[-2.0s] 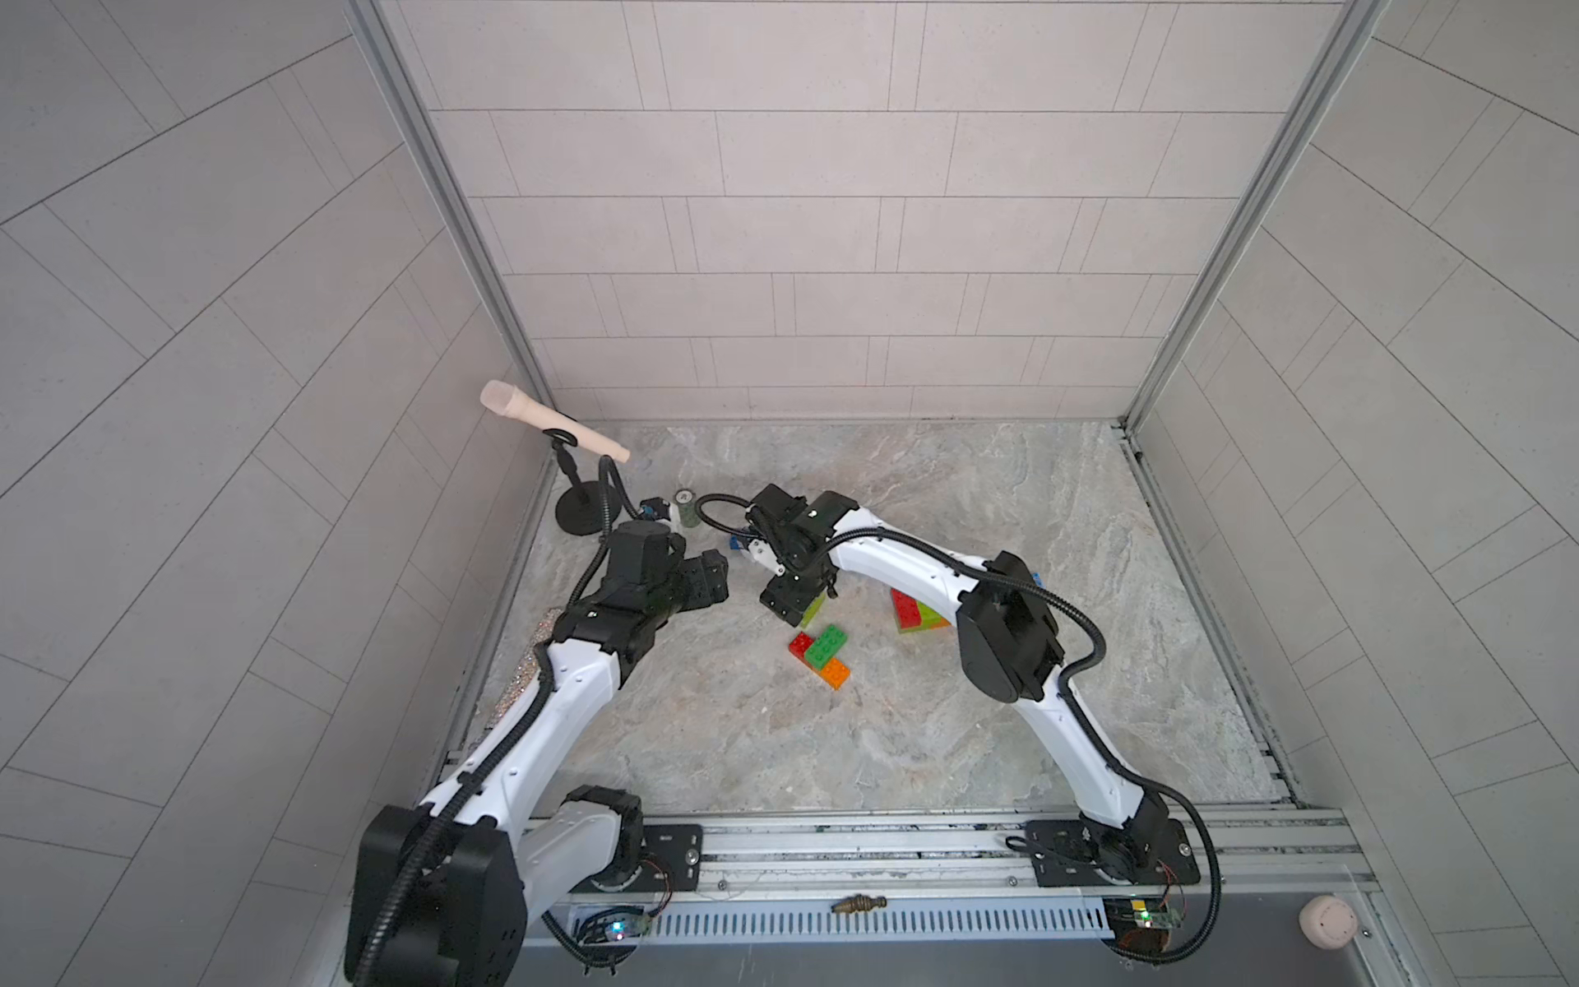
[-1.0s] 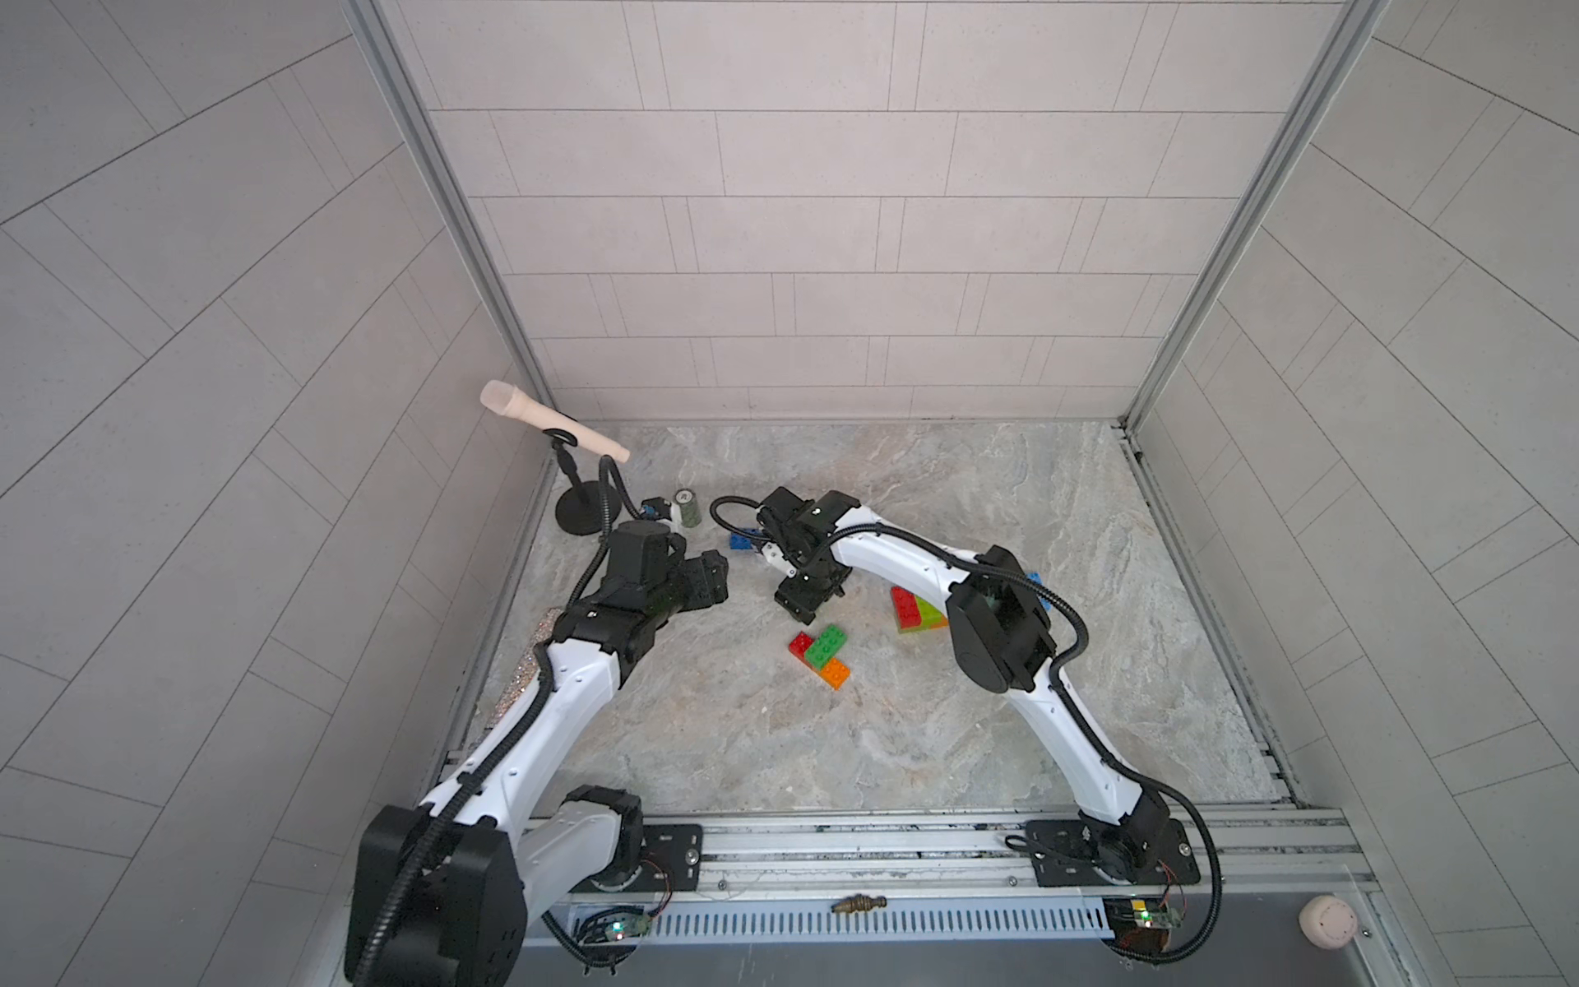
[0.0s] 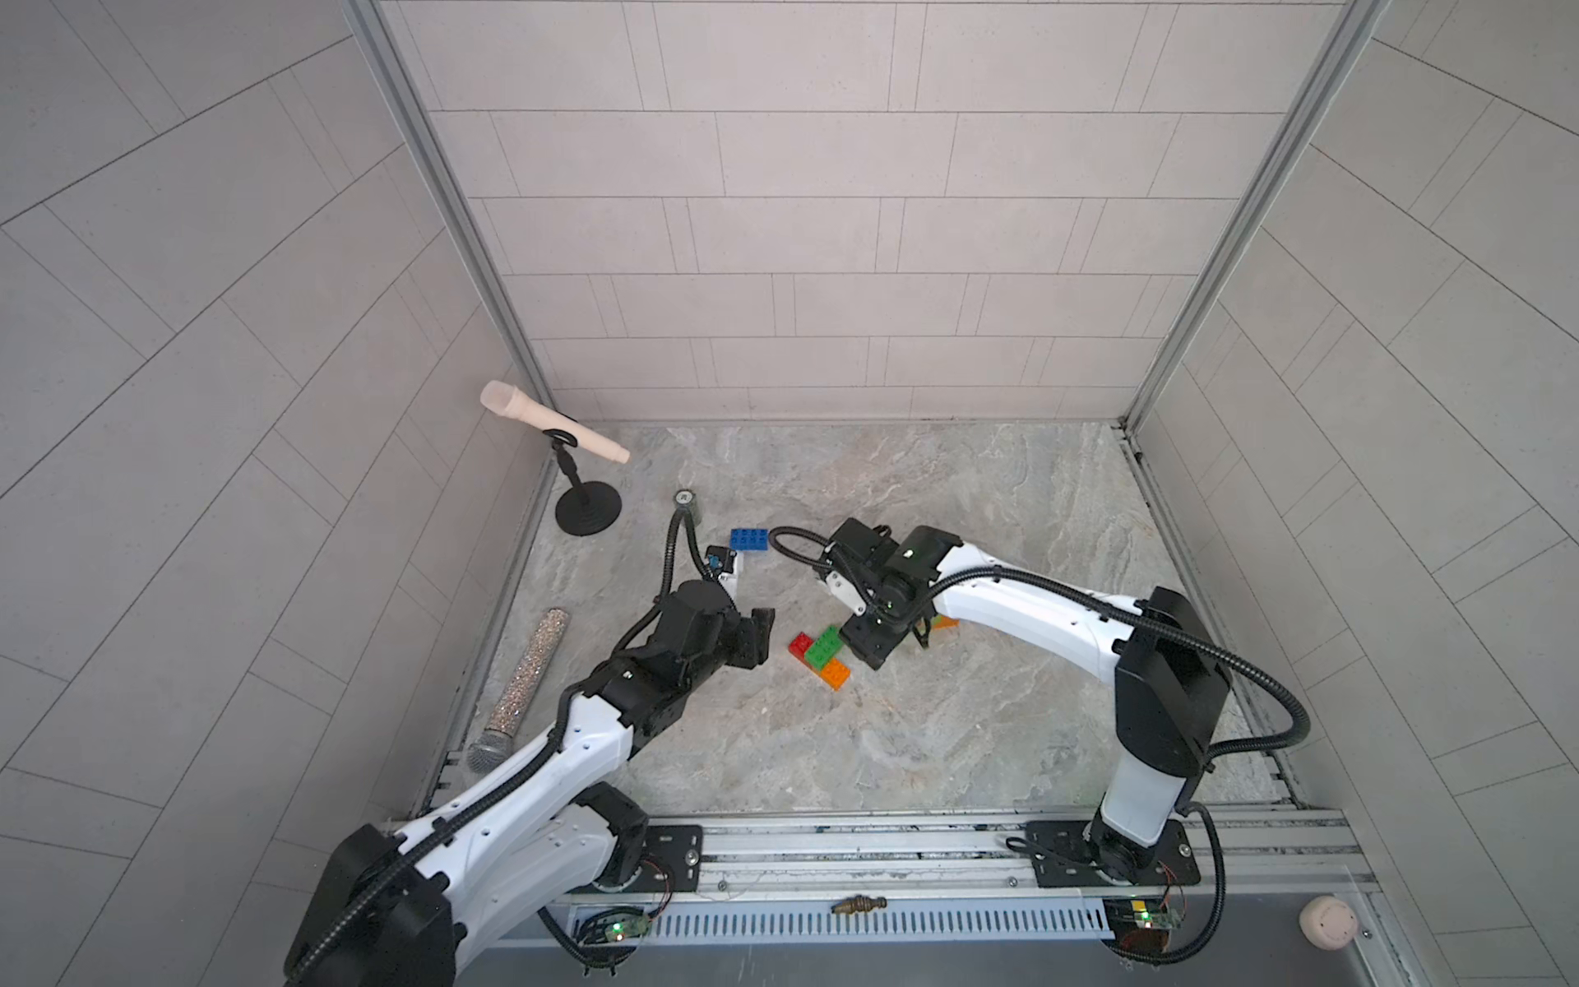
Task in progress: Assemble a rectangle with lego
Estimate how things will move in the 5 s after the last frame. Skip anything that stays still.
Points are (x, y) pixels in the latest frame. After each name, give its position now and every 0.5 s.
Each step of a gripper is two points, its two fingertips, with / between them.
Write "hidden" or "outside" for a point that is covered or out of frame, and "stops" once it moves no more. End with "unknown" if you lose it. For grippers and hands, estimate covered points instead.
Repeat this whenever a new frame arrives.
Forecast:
right gripper: (849, 639)/(878, 664) (824, 664)/(854, 688) (814, 659)/(844, 683) (813, 657)/(842, 682) (813, 657)/(843, 682) (818, 659)/(850, 683) stops

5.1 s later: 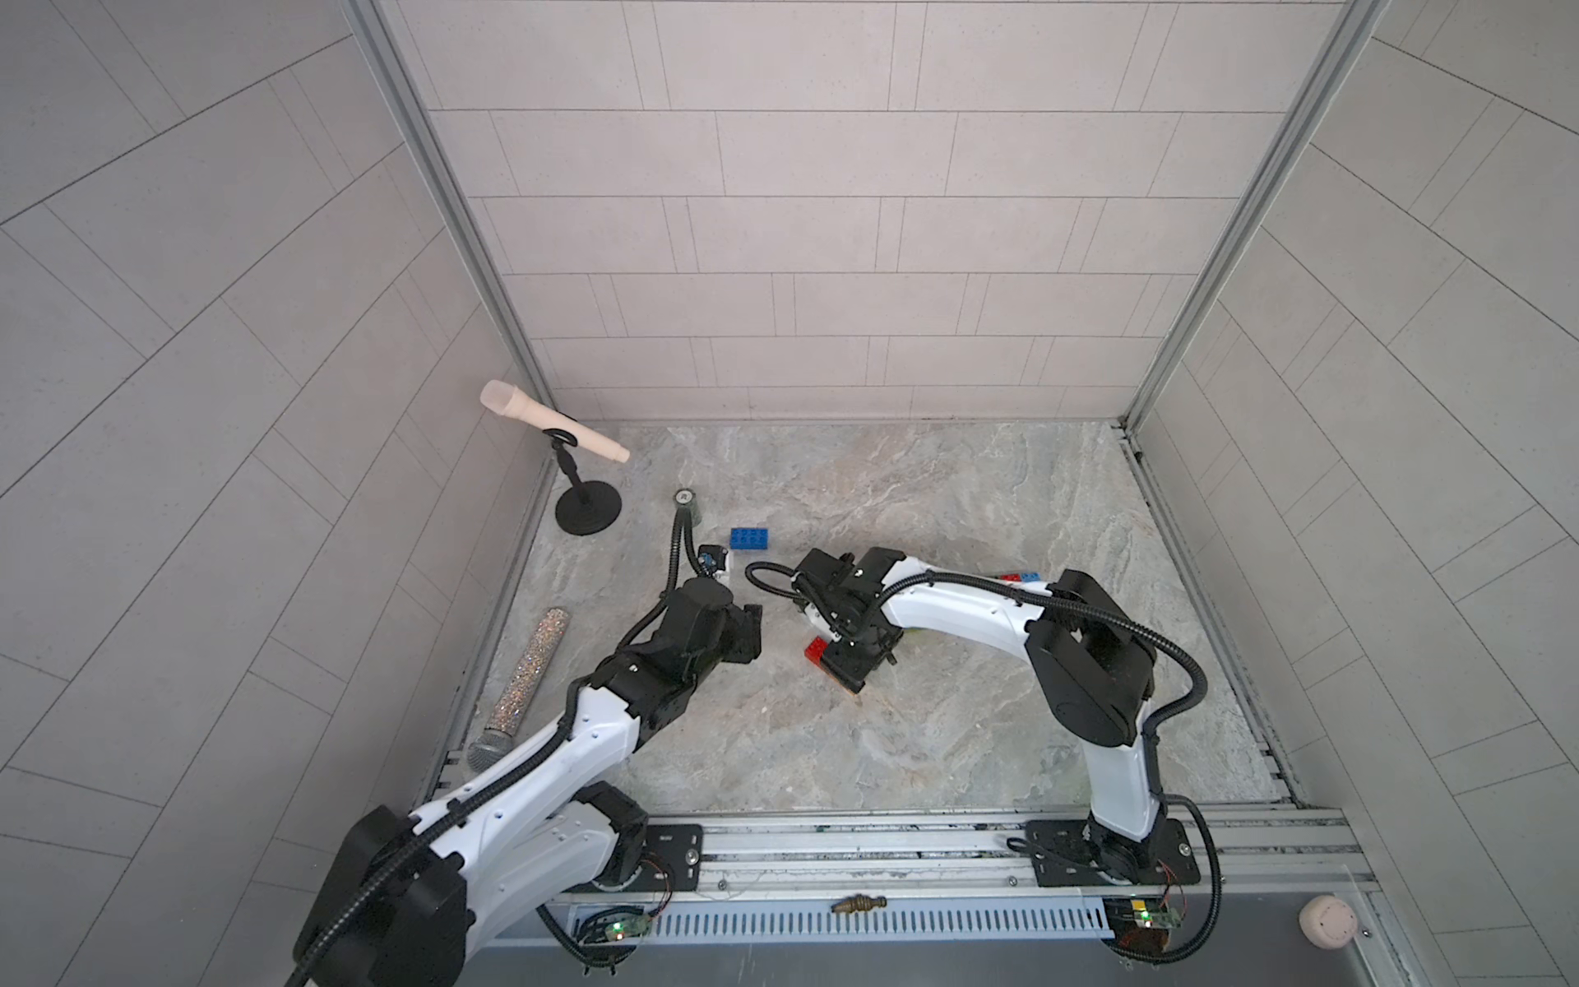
blue lego brick: (747, 538) (747, 538) (747, 538) hidden hidden hidden (765, 624) hidden hidden hidden hidden
left gripper: (760, 609)/(755, 656) (765, 587)/(762, 632) (755, 535)/(760, 572) (782, 518)/(780, 553) (760, 521)/(757, 548) (755, 572)/(760, 595) (759, 610)/(770, 630) (723, 603)/(736, 625) (661, 587)/(676, 614) stops
right gripper: (826, 664)/(859, 688) (834, 669)/(868, 693) (851, 624)/(883, 651) (866, 600)/(888, 629) (866, 600)/(888, 629) (849, 609)/(872, 640) (827, 609)/(849, 641) (784, 613)/(804, 644) (725, 622)/(745, 651) stops

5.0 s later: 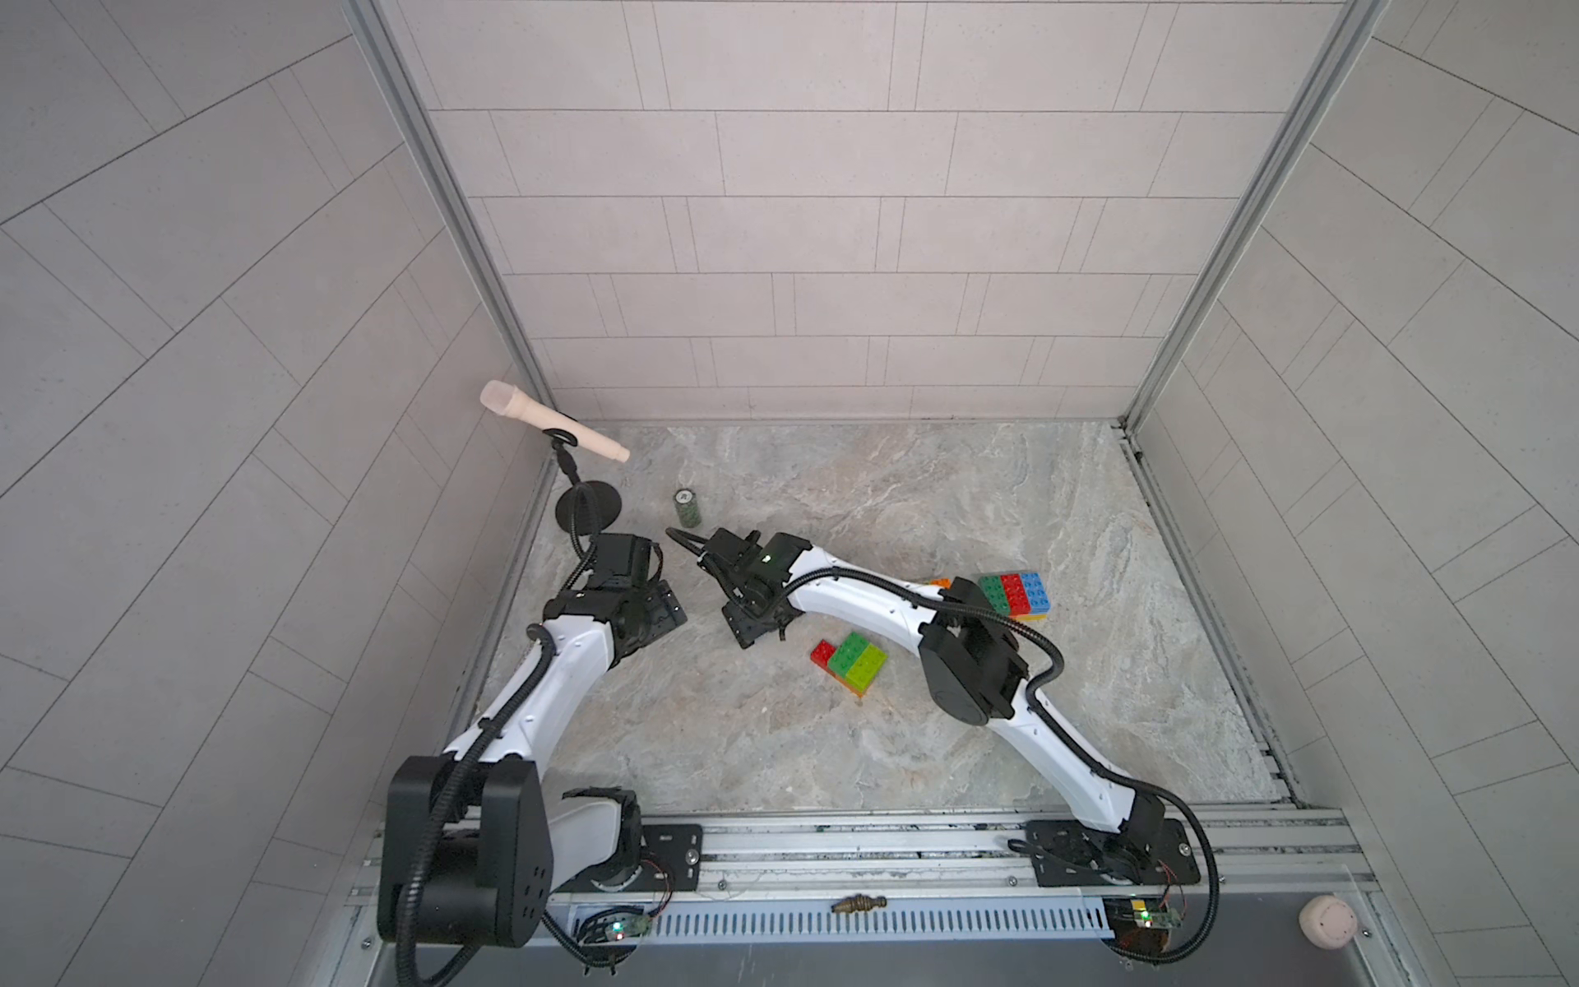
left gripper: (669, 592)/(683, 619) (698, 596)/(709, 629) (747, 602)/(753, 644) (753, 614)/(757, 654) (756, 612)/(761, 654) (757, 612)/(762, 654) (757, 612)/(762, 654) (756, 612)/(761, 654) (754, 612)/(759, 654) (749, 609)/(755, 651) (741, 604)/(749, 646)
right gripper: (728, 614)/(747, 644) (752, 610)/(776, 638) (792, 607)/(824, 632) (802, 634)/(834, 656) (804, 637)/(836, 659) (798, 634)/(830, 656) (793, 630)/(825, 652) (796, 637)/(829, 657) stops

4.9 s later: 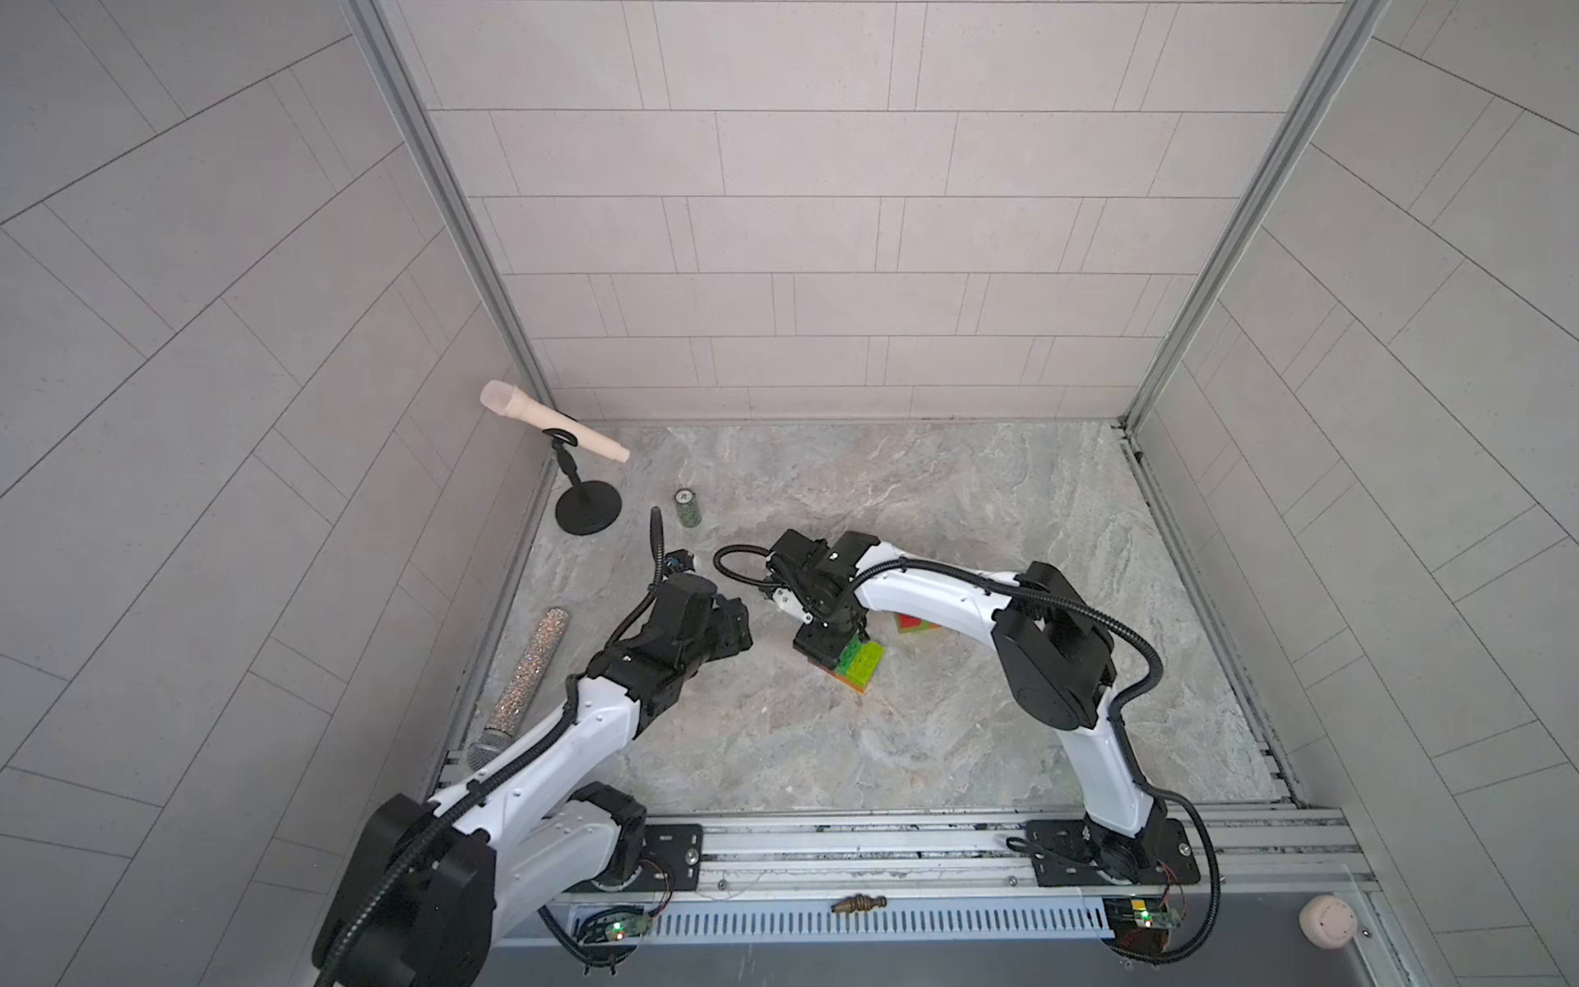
lime green lego brick: (864, 664) (864, 664) (864, 664) (854, 659) (836, 642) (825, 627) hidden hidden hidden (812, 592) (812, 592)
blue lego brick: (829, 642) (829, 642) (829, 642) (820, 636) (799, 622) (786, 613) (779, 597) stops
red, green and orange lego assembly: (841, 659) (841, 659) (841, 659) (833, 652) (815, 636) (803, 625) (796, 609) (792, 597) stops
left gripper: (743, 605)/(750, 646) (736, 601)/(743, 643) (758, 596)/(762, 635) (779, 590)/(781, 628) (771, 587)/(775, 626) (773, 591)/(775, 628) (778, 590)/(778, 626) (777, 583)/(777, 619) (774, 574)/(774, 612) (758, 561)/(760, 605) (721, 561)/(737, 602)
right gripper: (799, 644)/(834, 666) (785, 637)/(820, 661) (825, 634)/(839, 672) (849, 628)/(842, 674) (824, 609)/(815, 651) (816, 596)/(807, 638) (808, 582)/(798, 624) (805, 572)/(798, 615) (809, 578)/(807, 622) (868, 582)/(871, 627) (974, 569)/(993, 610)

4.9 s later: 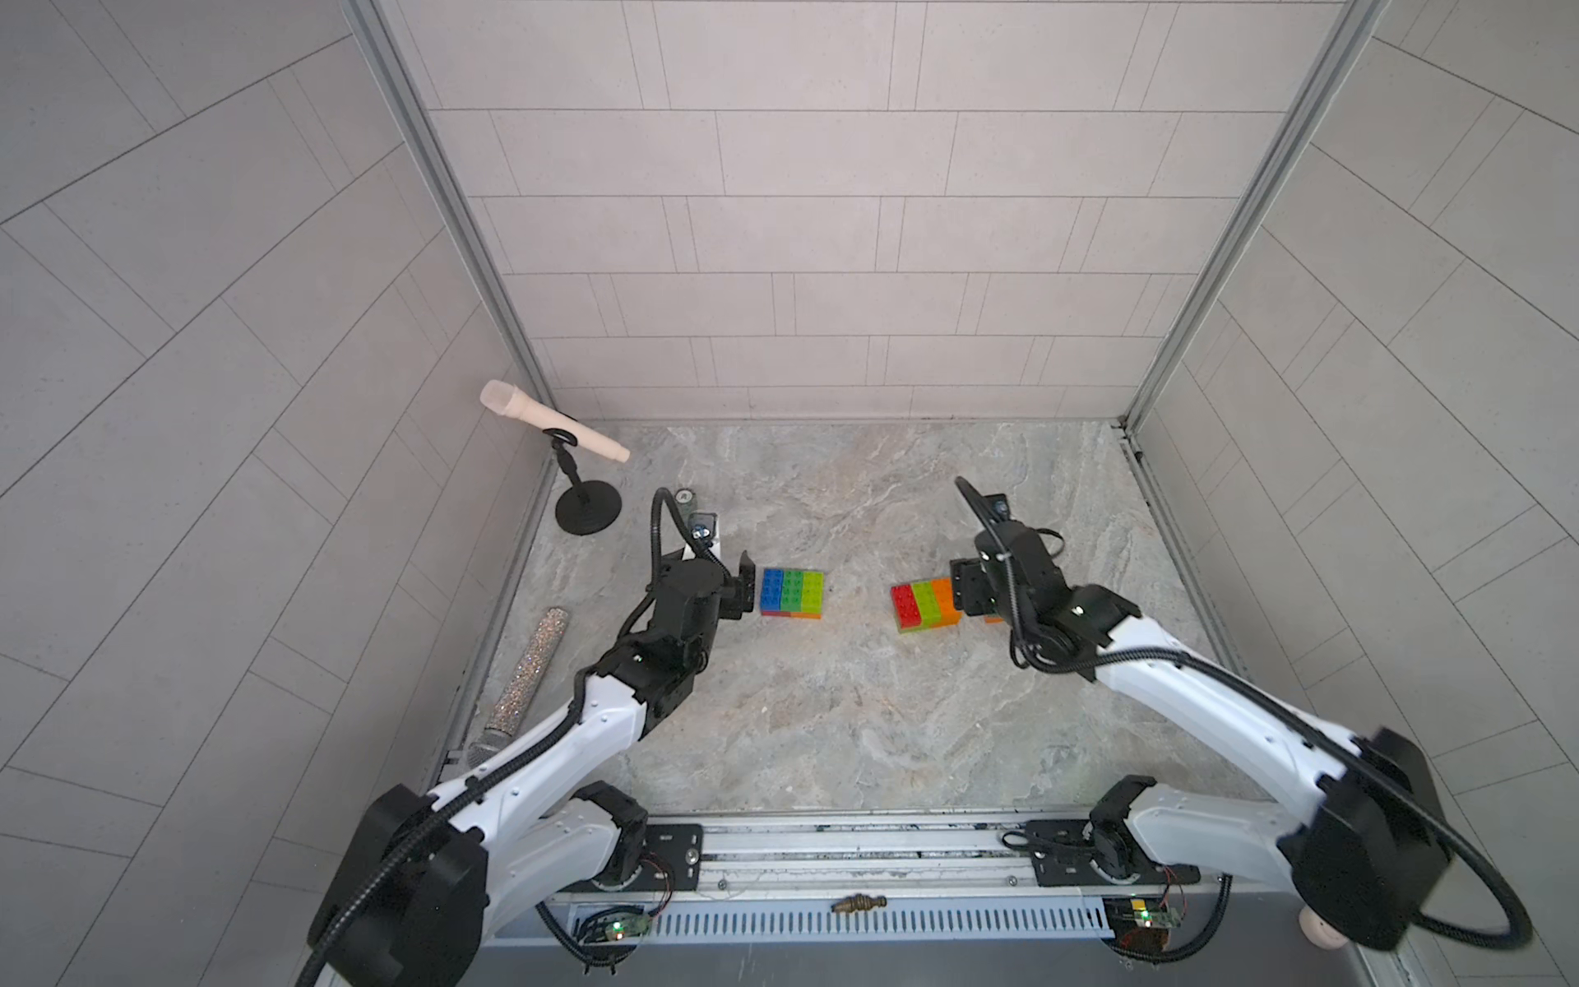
left gripper: (745, 555)/(747, 607) (624, 582)/(694, 584) (590, 569)/(674, 552) stops
right gripper: (955, 565)/(960, 609) (1051, 586)/(1128, 612) (1041, 578)/(1061, 614) (1026, 565)/(1030, 605) (1029, 574)/(1034, 614) (1034, 577)/(1038, 617) (1038, 573)/(1042, 614) (1041, 570)/(1044, 612) (1041, 570)/(1044, 612) (1041, 570)/(1044, 612) (1035, 564)/(1077, 592)

